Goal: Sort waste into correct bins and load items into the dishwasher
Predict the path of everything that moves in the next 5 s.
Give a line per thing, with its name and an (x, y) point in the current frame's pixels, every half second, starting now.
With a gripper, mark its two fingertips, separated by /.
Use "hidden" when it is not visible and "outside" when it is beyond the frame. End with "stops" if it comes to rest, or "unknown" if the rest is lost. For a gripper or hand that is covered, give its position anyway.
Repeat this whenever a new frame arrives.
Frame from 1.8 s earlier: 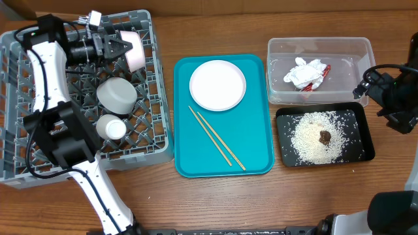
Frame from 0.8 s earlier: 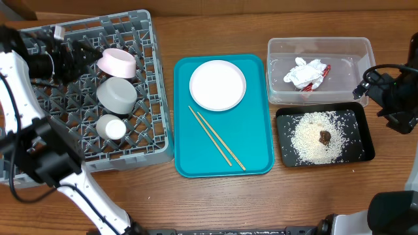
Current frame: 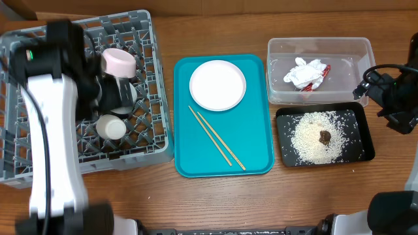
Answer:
white cup: (111, 127) hidden (111, 127) (106, 130) (103, 132) stops
wooden chopstick: (210, 136) (210, 136) (210, 136) (210, 136) (210, 136) (210, 136) (210, 136) (210, 136) (205, 137) (206, 134) (189, 131)
wooden chopstick: (221, 141) (221, 141) (221, 141) (221, 141) (221, 141) (221, 141) (221, 141) (221, 141) (221, 141) (231, 137) (233, 136)
pale pink plate: (217, 86) (217, 86) (217, 86) (217, 86) (217, 86) (217, 86) (217, 86) (217, 86) (217, 86) (222, 82) (225, 81)
robot's left gripper: (94, 119)/(131, 108) (145, 111)/(181, 112) (174, 138)/(195, 140) (166, 145)/(188, 147) (161, 145)/(192, 146) (194, 141)/(225, 135) (196, 142)/(227, 136) (197, 153)/(225, 147) (211, 152)/(218, 150) (213, 151)/(213, 151) (196, 116)/(196, 116)

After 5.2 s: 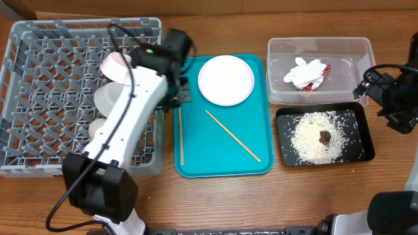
wooden chopstick: (180, 129) (180, 129) (180, 129) (180, 129) (181, 128) (182, 127) (171, 118) (156, 108) (140, 98) hidden hidden
robot's left gripper: (171, 104)/(171, 104) (174, 104)/(186, 103) (187, 136)/(199, 133) (178, 140)/(193, 137) (179, 140)/(193, 137) (183, 138)/(188, 137) (185, 135)/(185, 135) (174, 106)/(174, 106) (140, 104)/(140, 104) (138, 111)/(148, 111) (185, 105)/(200, 105)

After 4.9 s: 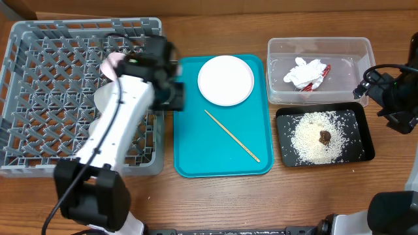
wooden chopstick: (233, 136) (232, 135) (231, 135) (225, 130) (197, 112) (166, 99) (144, 84) (148, 91) (150, 102) stops
pale pink plate: (226, 80) (227, 80) (227, 80) (226, 78) (216, 72) (215, 78) stops
robot's left gripper: (171, 105)/(184, 105) (222, 126)/(237, 125) (228, 136)/(237, 134) (224, 130)/(224, 130) (195, 102)/(195, 102) (162, 94)/(162, 94) (143, 73)/(143, 73) (149, 82)/(150, 82) (146, 87)/(157, 87) (208, 69)/(227, 79) (217, 96)/(232, 106)

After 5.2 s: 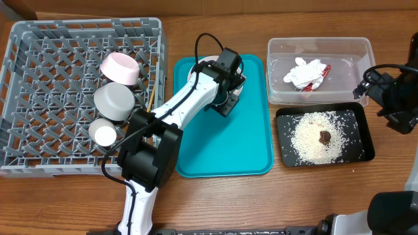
pale pink plate: (216, 81) (215, 85) (210, 88) (202, 93) (194, 68) (156, 54) (156, 66) (153, 80) (152, 84) stops
robot's left gripper: (217, 101)/(228, 108) (216, 109)/(224, 114) (221, 111)/(223, 112) (221, 111)/(221, 111) (216, 74)/(216, 74) (167, 53)/(167, 53) (167, 58)/(167, 58) (144, 65)/(156, 58) (141, 72)/(165, 69) (195, 89)/(195, 89) (174, 91)/(174, 91)
robot's right gripper: (357, 98)/(389, 124) (357, 98)/(389, 124) (357, 98)/(389, 124) (357, 98)/(389, 124) (357, 99)/(389, 124) (357, 99)/(389, 124) (356, 100)/(388, 125) (356, 100)/(388, 125) (352, 90)/(383, 113) (346, 89)/(378, 111) (346, 90)/(378, 112)

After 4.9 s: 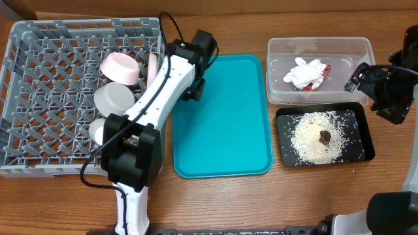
pink bowl: (120, 68) (120, 68) (117, 67) (109, 67) (101, 67) stops
grey dish rack: (84, 97) (84, 97) (80, 97) (74, 97) (67, 97) stops
grey bowl: (114, 101) (114, 101) (111, 100) (103, 100) (94, 99) stops
white cup: (103, 132) (103, 132) (100, 131) (92, 131) (83, 131) stops
pale pink plate: (152, 84) (150, 83) (144, 81) (136, 81) (128, 80) stops
robot's left gripper: (178, 93)/(178, 93) (164, 91)/(164, 91) (157, 94)/(157, 94) (141, 95)/(141, 95) (139, 96)/(140, 96) (167, 87)/(167, 87) (214, 92)/(215, 92) (204, 110)/(204, 110) (182, 117)/(182, 117) (178, 111)/(178, 111) (172, 107)/(172, 107)

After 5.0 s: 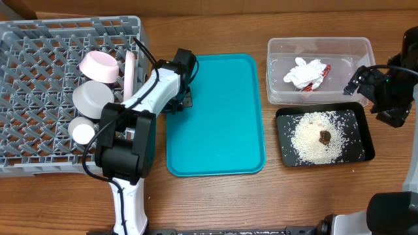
robot's left gripper: (172, 107)/(172, 107) (165, 104)/(166, 103) (171, 82)/(176, 81) (151, 80)/(177, 76) (131, 88)/(161, 83) (111, 129)/(150, 120) (109, 146)/(147, 138) stops
robot's right gripper: (345, 94)/(377, 116) (345, 93)/(377, 116) (347, 82)/(379, 104) (316, 61)/(351, 70) (316, 67)/(351, 76) (330, 91)/(369, 99) (335, 97)/(374, 107) (330, 101)/(369, 110) (337, 98)/(377, 105) (337, 118)/(376, 121) (312, 131)/(347, 131)

